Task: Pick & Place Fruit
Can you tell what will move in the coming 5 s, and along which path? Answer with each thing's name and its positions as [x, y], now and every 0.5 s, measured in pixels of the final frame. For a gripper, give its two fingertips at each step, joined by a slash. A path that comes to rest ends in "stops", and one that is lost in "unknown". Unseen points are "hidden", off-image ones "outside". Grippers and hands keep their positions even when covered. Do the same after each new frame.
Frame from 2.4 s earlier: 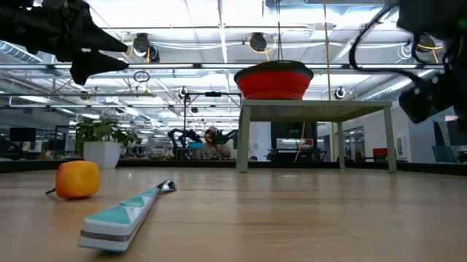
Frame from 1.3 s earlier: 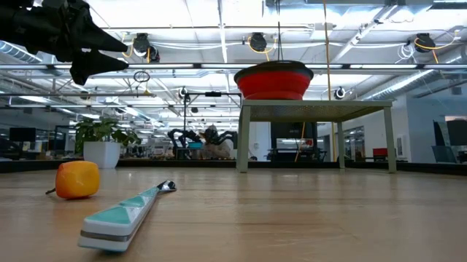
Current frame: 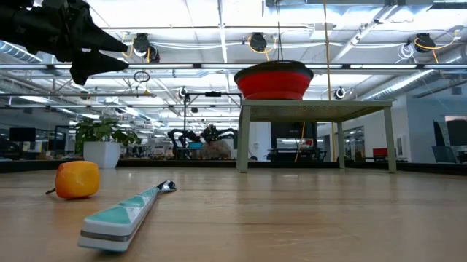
small orange fruit: hidden hidden hidden [303, 9] [291, 36] [277, 49] hidden hidden hidden hidden hidden
robot's right gripper: outside outside outside [296, 3]/[299, 8] [283, 30]/[285, 36] [268, 47]/[271, 51] [269, 60]/[272, 63] [277, 68]/[280, 72] stops

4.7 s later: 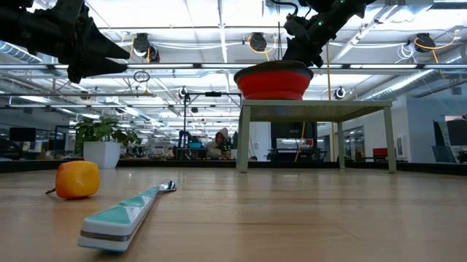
robot's right gripper: [278, 70]/[282, 73] [279, 71]/[283, 74] [278, 70]/[284, 74] [277, 32]/[282, 40] outside outside [424, 3]/[424, 3] outside outside outside outside

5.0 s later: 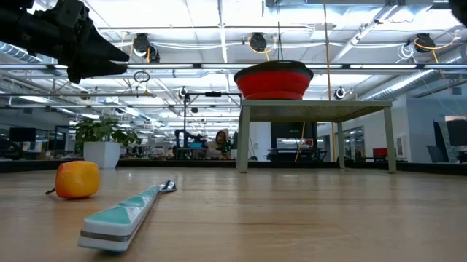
robot's right gripper: outside outside outside outside outside outside outside outside [447, 134]/[455, 144] [279, 35]/[284, 49] outside

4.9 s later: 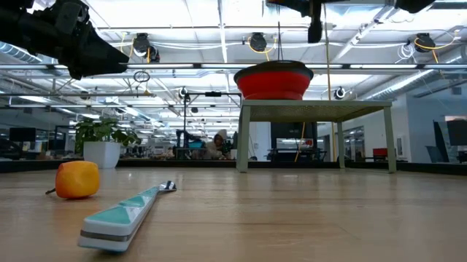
round red-orange fruit: hidden hidden [281, 0] [279, 16] [277, 33] [275, 49] hidden hidden hidden hidden hidden
robot's right gripper: outside outside outside [273, 11]/[278, 12] [278, 12]/[283, 15] [265, 44]/[270, 48] [268, 66]/[273, 70] [272, 70]/[276, 74] [273, 72]/[278, 76] [269, 48]/[274, 54] [277, 21]/[277, 21]

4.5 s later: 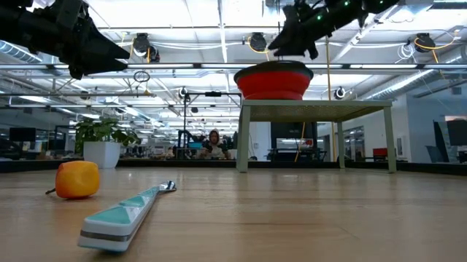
robot's left gripper: [129, 68]/[131, 57] [129, 68]/[131, 57] [130, 65]/[132, 53] [131, 57]/[133, 44] [133, 49]/[133, 32] [148, 42]/[151, 24] [176, 19]/[182, 3] [191, 6]/outside [182, 26]/outside [91, 57]/[113, 31] [36, 105]/[37, 85]
robot's right gripper: [269, 48]/[274, 54] [277, 21]/[277, 21] outside outside outside [343, 7]/[343, 7] [367, 11]/[367, 11] [376, 21]/[376, 21] [375, 35]/[375, 35] [370, 46]/[370, 46] [373, 41]/[373, 41]

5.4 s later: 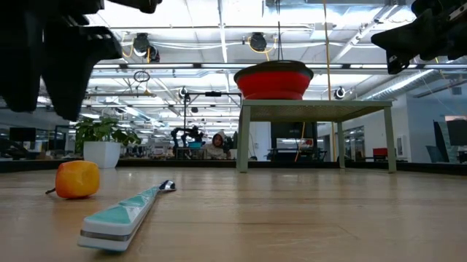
yellow-orange pear with stem: [77, 180] [77, 180] [80, 179] [85, 179] [91, 178] [98, 177] [122, 143] [179, 71] [244, 20] [268, 8] [262, 22]
robot's left gripper: [66, 122]/[25, 115] [82, 144]/[34, 152] [107, 169]/[62, 184] [119, 175]/[80, 187] [105, 188]/[73, 198] [101, 191]/[84, 196] [132, 168]/[123, 168] [199, 64]/[198, 55] [270, 5]/outside [275, 3]/[277, 6] [266, 24]/[269, 27]

